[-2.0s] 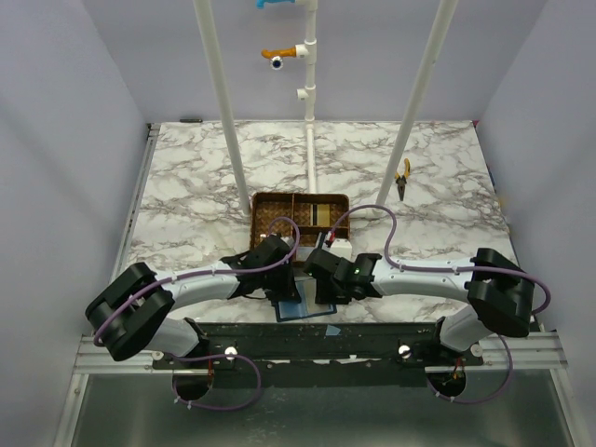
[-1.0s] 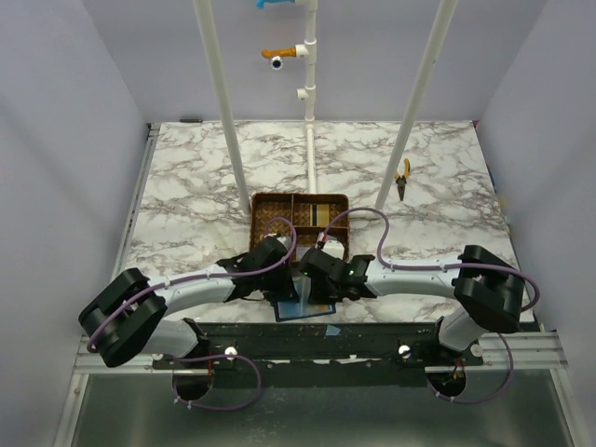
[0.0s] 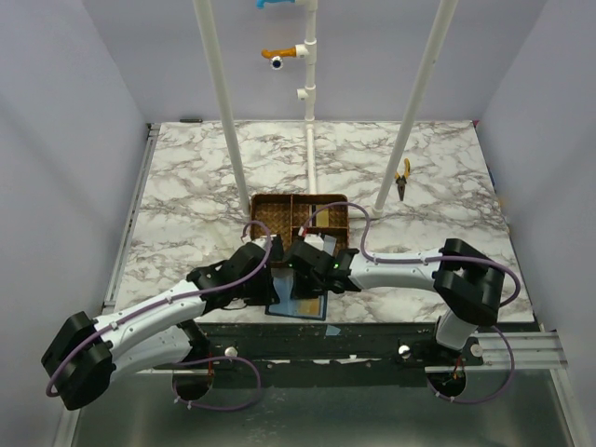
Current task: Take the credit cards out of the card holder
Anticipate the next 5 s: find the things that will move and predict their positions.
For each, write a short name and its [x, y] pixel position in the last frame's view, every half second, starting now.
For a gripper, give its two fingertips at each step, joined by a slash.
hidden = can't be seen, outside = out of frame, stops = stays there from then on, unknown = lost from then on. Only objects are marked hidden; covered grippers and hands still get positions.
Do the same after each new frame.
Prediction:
gold credit card: [310, 298] [310, 298] [310, 298] [311, 299] [316, 298] [317, 297] [317, 297] [317, 298] [314, 297] [307, 294] [298, 293]
robot's right gripper: [292, 297]/[293, 297] [286, 298]/[286, 298] [292, 291]/[298, 291] [310, 298]/[319, 299] [304, 298]/[313, 298] [310, 297]/[324, 298] [312, 298]/[327, 299] [310, 297]/[324, 297] [304, 295]/[319, 296] [298, 292]/[310, 293] [293, 289]/[301, 290]

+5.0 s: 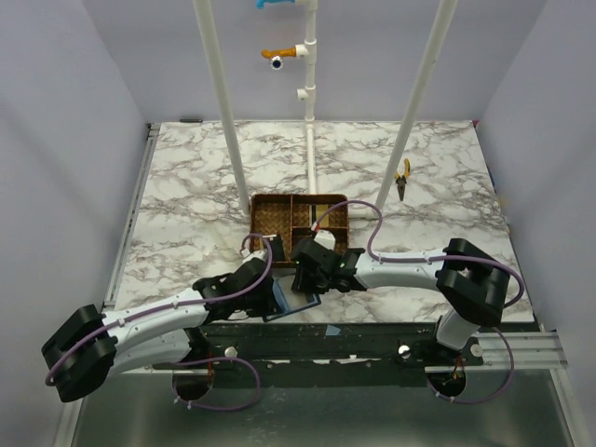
robot's left gripper: [279, 309]/[279, 309] [261, 306]/[261, 306] [265, 303]/[265, 303] [266, 302]/[266, 302] [266, 302]/[266, 302] [268, 302]/[268, 302] [264, 305]/[264, 305] [269, 299]/[269, 299] [275, 297]/[275, 297] [281, 297]/[281, 297] [283, 302]/[283, 302]
robot's right gripper: [293, 289]/[301, 290] [290, 290]/[303, 292] [295, 292]/[309, 294] [301, 293]/[316, 294] [298, 293]/[313, 295] [298, 293]/[309, 295] [291, 291]/[310, 294] [285, 290]/[309, 294] [280, 289]/[307, 294] [287, 291]/[309, 295] [294, 293]/[304, 295]

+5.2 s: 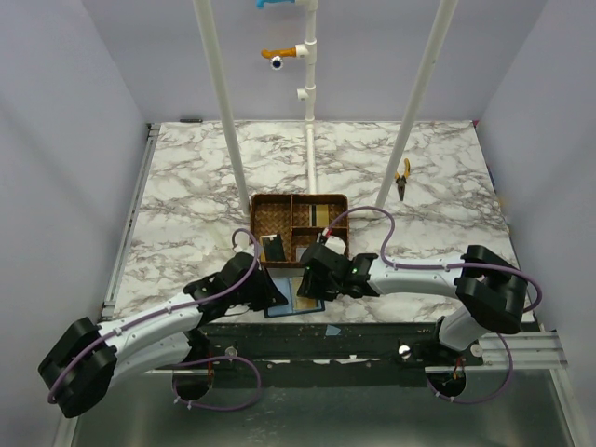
gold credit card: [304, 293] [303, 293] [297, 294] [296, 294] [293, 294] [292, 294] stops

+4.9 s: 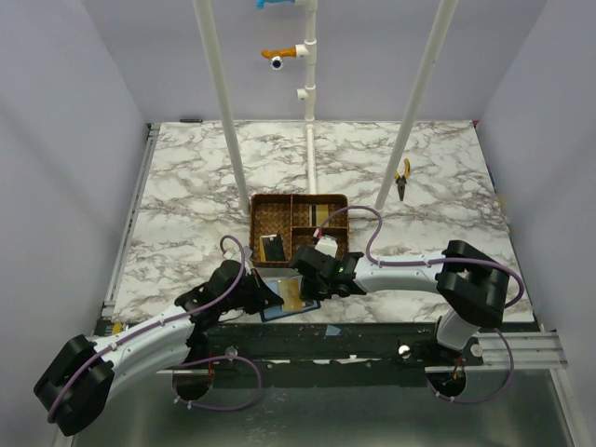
gold credit card: [290, 295] [284, 296] [272, 295] [268, 276] [293, 233] [312, 209] [310, 212] stops
robot's left gripper: [282, 300]/[282, 300] [276, 301]/[276, 301] [263, 301]/[263, 301] [258, 285]/[258, 285] [288, 231]/[288, 231] [309, 212]/[309, 212] [308, 212]/[318, 209] [294, 224]/[300, 223] [272, 279]/[272, 279] [266, 299]/[266, 299] [267, 298]/[267, 298]
robot's right gripper: [302, 296]/[302, 296] [302, 296]/[302, 296] [302, 296]/[302, 296] [309, 293]/[315, 293] [316, 268]/[348, 274] [341, 262]/[374, 273] [339, 268]/[372, 277] [331, 275]/[353, 280] [320, 293]/[320, 293] [315, 298]/[315, 298] [313, 297]/[313, 297]

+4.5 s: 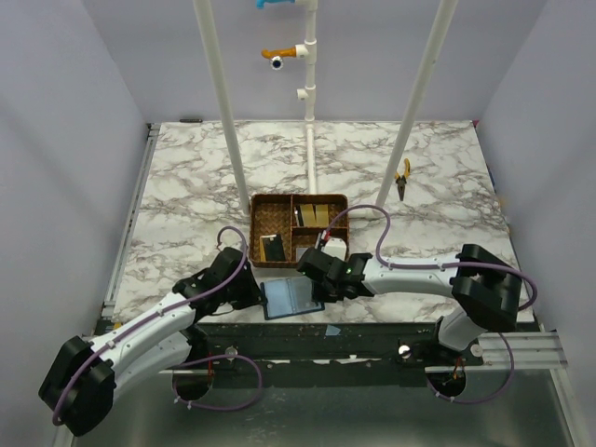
robot's right gripper: [315, 298]/[315, 298] [313, 297]/[313, 297] [310, 297]/[310, 297] [304, 298]/[304, 298] [297, 298]/[297, 298] [294, 297]/[294, 297] [294, 297]/[294, 297] [294, 297]/[294, 297] [294, 297]/[294, 297] [290, 295]/[290, 295] [286, 293]/[286, 293]

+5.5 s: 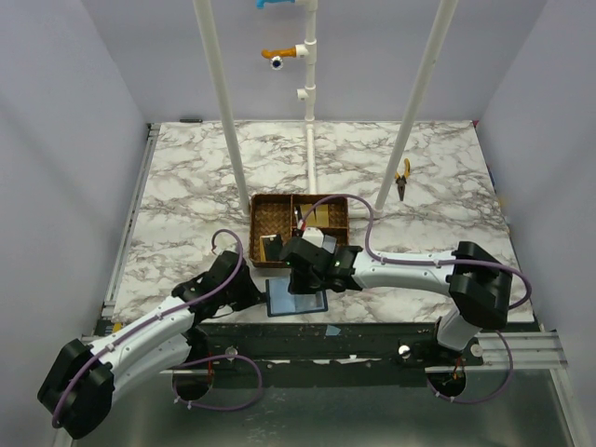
dark blue card holder: [296, 296] [293, 294] [295, 290] [309, 293] [319, 295] [317, 293] [315, 291] [313, 294] [308, 299] stops
robot's left gripper: [264, 298]/[264, 298] [261, 295]/[261, 295] [269, 284]/[269, 284] [288, 284]/[288, 284] [312, 289]/[312, 289] [319, 284]/[319, 284] [297, 281]/[297, 281] [306, 283]/[306, 283] [315, 292]/[321, 292] [316, 296]/[324, 296] [312, 290]/[323, 291]
robot's right gripper: [290, 289]/[290, 289] [311, 295]/[311, 295] [316, 292]/[316, 292] [320, 289]/[320, 289] [341, 282]/[341, 282] [351, 285]/[352, 285] [338, 294]/[339, 294] [328, 295]/[328, 295] [330, 295]/[330, 295] [338, 287]/[338, 287] [336, 279]/[336, 279]

